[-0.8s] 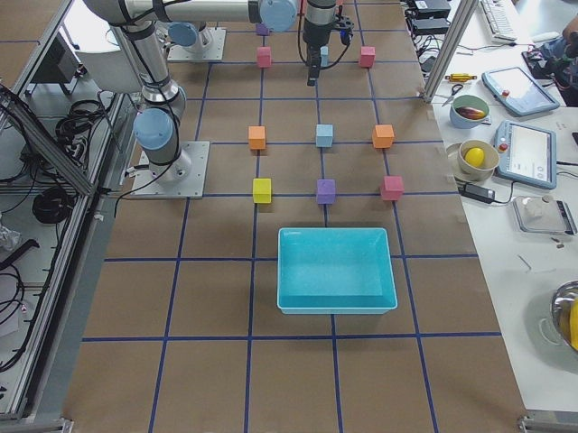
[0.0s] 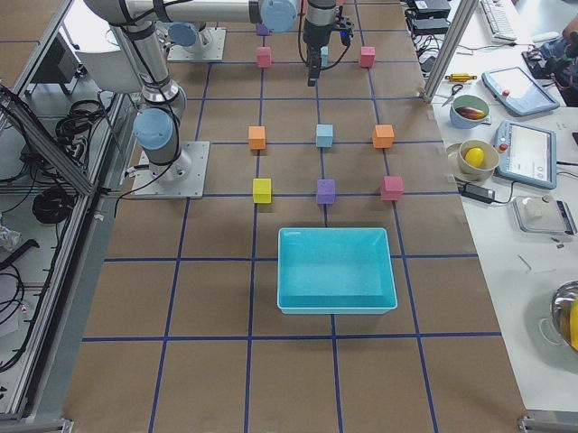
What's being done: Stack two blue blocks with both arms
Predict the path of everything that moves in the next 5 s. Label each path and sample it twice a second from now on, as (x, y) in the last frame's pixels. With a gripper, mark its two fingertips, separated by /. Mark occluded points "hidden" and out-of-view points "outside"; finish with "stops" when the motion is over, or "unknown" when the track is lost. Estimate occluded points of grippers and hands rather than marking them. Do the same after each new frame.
light blue block: (324, 135) (324, 135) (324, 135) (324, 135) (324, 135) (324, 135) (343, 114) (356, 91) (356, 88) (352, 91) (350, 92)
left gripper: (312, 86)/(312, 77) (310, 97)/(311, 88) (318, 120)/(318, 109) (324, 135)/(324, 125) (324, 138)/(324, 128) (324, 140)/(324, 131) (343, 119)/(343, 110) (356, 94)/(356, 86) (355, 93)/(355, 84) (351, 96)/(351, 87) (345, 96)/(346, 86)

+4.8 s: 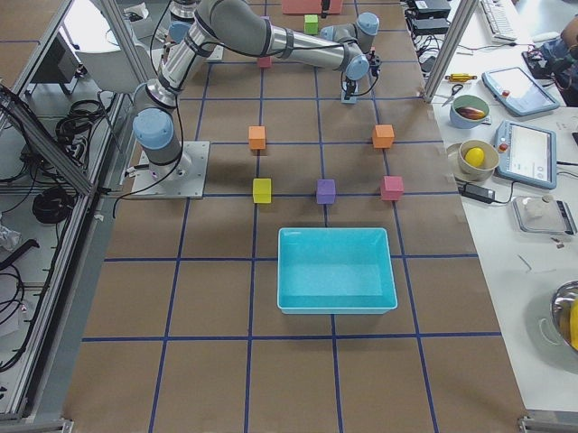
light blue block: hidden hidden (321, 57) (323, 56) (329, 54) (338, 59) (347, 67) (356, 73) (354, 76) (352, 79) (351, 80)
left gripper: (348, 98)/(349, 88) (340, 92)/(341, 82) (332, 85)/(333, 76) (323, 84)/(323, 75) (311, 87)/(311, 78) stops
right gripper: (324, 17)/(324, 10) (322, 34)/(323, 27) (321, 51)/(321, 43) (322, 58)/(323, 51) (326, 56)/(329, 50) (335, 62)/(338, 56) (344, 69)/(347, 62) (352, 76)/(355, 69) (351, 80)/(354, 72) (350, 84)/(353, 75) outside

